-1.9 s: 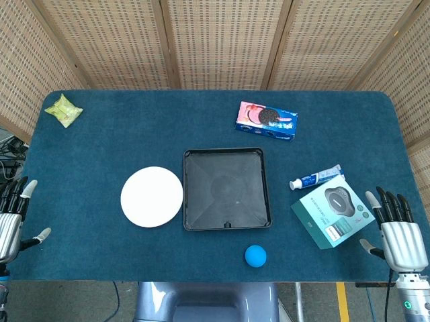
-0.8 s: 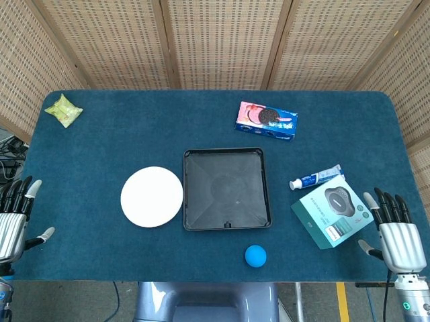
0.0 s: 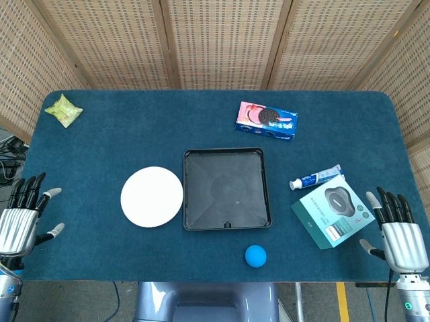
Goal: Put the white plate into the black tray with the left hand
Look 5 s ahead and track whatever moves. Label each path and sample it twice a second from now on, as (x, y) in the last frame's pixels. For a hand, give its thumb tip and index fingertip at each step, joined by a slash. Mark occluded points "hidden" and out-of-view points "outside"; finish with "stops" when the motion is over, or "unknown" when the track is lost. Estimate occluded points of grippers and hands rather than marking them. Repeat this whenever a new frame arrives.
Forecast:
white round plate: (152, 197) (152, 197) (152, 197) (152, 197) (152, 197) (152, 197) (152, 197) (152, 195) (153, 194) (154, 193) (154, 188)
left robot hand: (62, 225)/(60, 190) (85, 215)/(91, 189) (110, 215)/(120, 189) (118, 221)/(131, 195) (122, 223)/(136, 199) (127, 224)/(140, 202) (131, 223)/(140, 206) (133, 221)/(140, 206) (134, 218)/(141, 204) (136, 212)/(140, 202) (136, 200)/(137, 193)

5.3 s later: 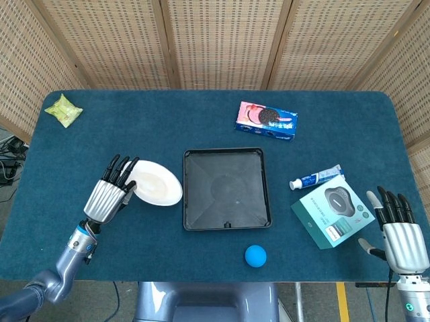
white round plate: (154, 182) (154, 179) (169, 170) (182, 165) (190, 161) (204, 161) (221, 161) (231, 165) (239, 168) (239, 170) (233, 177)
left robot hand: (134, 189)/(135, 182) (140, 172)/(142, 164) (155, 159)/(160, 148) (171, 151)/(177, 140) (178, 145)/(184, 133) (194, 145)/(200, 133) (213, 147)/(220, 135) (226, 150)/(233, 138) (235, 152)/(244, 141) (233, 158)/(248, 142) (219, 172)/(244, 148)
right robot hand: (359, 240)/(368, 193) (363, 239)/(372, 191) (369, 237)/(380, 190) (374, 237)/(386, 189) (376, 237)/(388, 190) (378, 236)/(391, 189) (382, 235)/(396, 188) (385, 235)/(400, 188) (386, 235)/(402, 188) (386, 235)/(401, 189) (383, 236)/(397, 189)

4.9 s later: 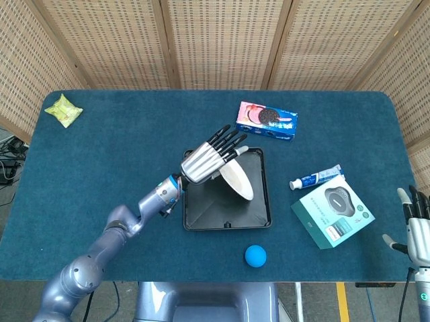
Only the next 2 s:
white round plate: (235, 177) (224, 178) (224, 184) stops
left robot hand: (222, 172)/(247, 148) (205, 174)/(233, 150) (184, 180)/(215, 153) (161, 187)/(183, 154) (134, 199)/(148, 158)
right robot hand: (384, 236)/(399, 189) (376, 237)/(387, 191) (371, 238)/(381, 191) (369, 239)/(378, 192) (368, 240)/(377, 193)

